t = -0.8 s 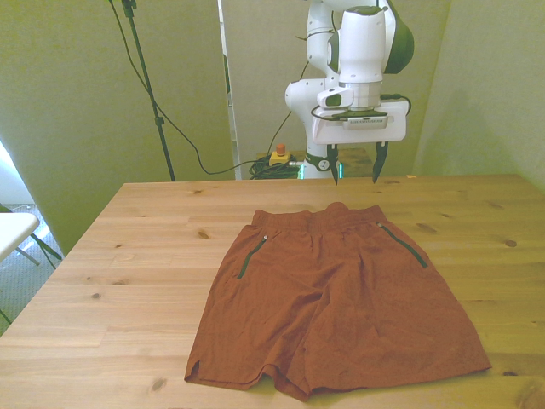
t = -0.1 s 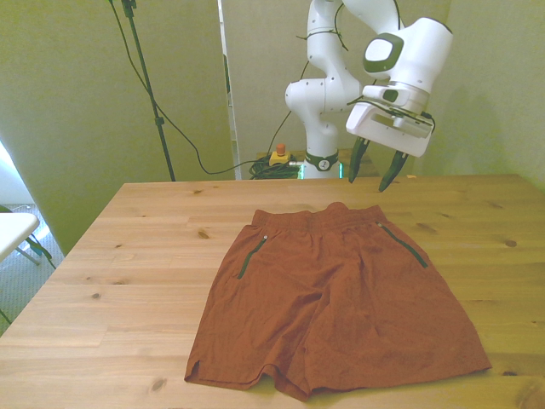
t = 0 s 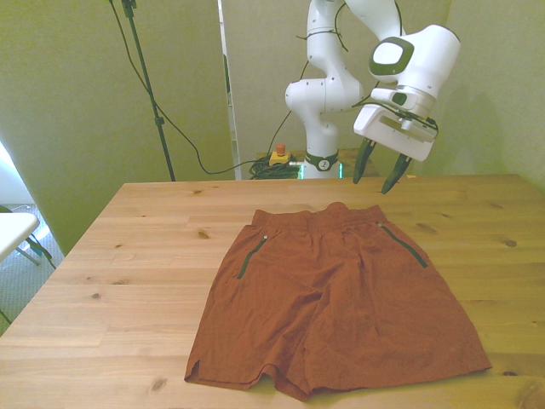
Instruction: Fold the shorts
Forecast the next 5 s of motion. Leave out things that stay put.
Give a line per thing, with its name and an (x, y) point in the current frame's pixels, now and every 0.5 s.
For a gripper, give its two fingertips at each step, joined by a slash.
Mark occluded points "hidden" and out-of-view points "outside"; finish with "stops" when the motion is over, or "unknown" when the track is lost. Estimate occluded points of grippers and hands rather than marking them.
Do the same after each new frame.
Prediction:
rust-brown shorts: (332, 307) (332, 307) (332, 307) (332, 307) (332, 307) (332, 307) (327, 301) (312, 296) (292, 298) (285, 299) (284, 299)
gripper: (356, 180)/(382, 189) (367, 194)/(388, 202) (353, 201)/(374, 211) (366, 207)/(384, 215) (372, 212)/(382, 216) (373, 216)/(376, 217) (364, 185)/(364, 185) (307, 171)/(307, 171) (266, 185)/(266, 185) (248, 207)/(248, 207) (239, 198)/(251, 206)

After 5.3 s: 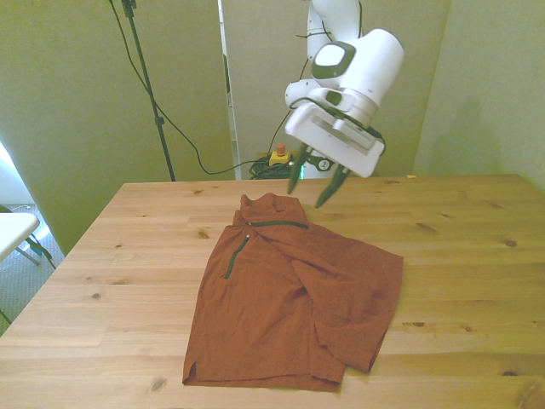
rust-brown shorts: (284, 299) (284, 299) (284, 299) (284, 299) (284, 299) (284, 299) (284, 299) (277, 301) (268, 304) stops
gripper: (282, 191)/(304, 202) (371, 218)/(389, 230) (364, 243)/(383, 254) (362, 255)/(382, 266) (366, 260)/(388, 271) (370, 266)/(384, 273) (378, 271)/(383, 274) (361, 265)/(361, 265) (262, 261)/(262, 261) (200, 294)/(200, 294) (198, 301)/(210, 306)

